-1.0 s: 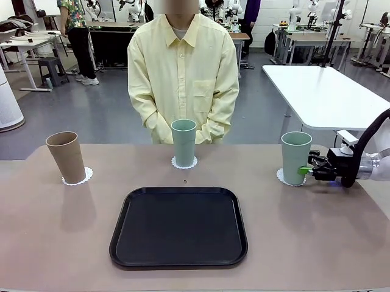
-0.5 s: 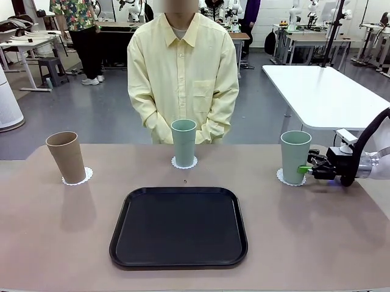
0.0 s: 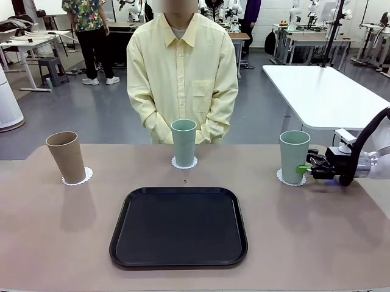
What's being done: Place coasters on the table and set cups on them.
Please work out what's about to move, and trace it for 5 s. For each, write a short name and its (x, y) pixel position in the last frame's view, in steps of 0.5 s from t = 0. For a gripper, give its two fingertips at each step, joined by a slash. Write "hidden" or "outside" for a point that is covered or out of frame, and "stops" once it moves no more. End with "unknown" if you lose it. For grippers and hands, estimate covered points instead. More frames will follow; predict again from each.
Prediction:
robot's right gripper: (290, 157)/(297, 169) (291, 157)/(298, 170) (293, 157)/(301, 171) (304, 160)/(311, 173) (323, 161)/(329, 175) (344, 163)/(355, 180) (340, 157)/(352, 175) (342, 157)/(353, 175) (341, 158)/(353, 175) (342, 156)/(353, 174) (381, 158)/(365, 171)

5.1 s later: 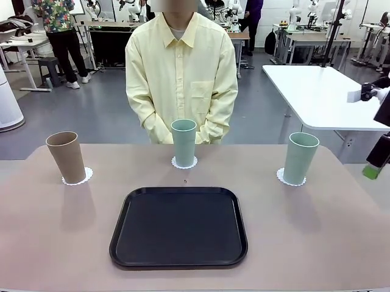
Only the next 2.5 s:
robot's right gripper: outside/(370, 177) (387, 168)/(367, 174) outside outside outside outside

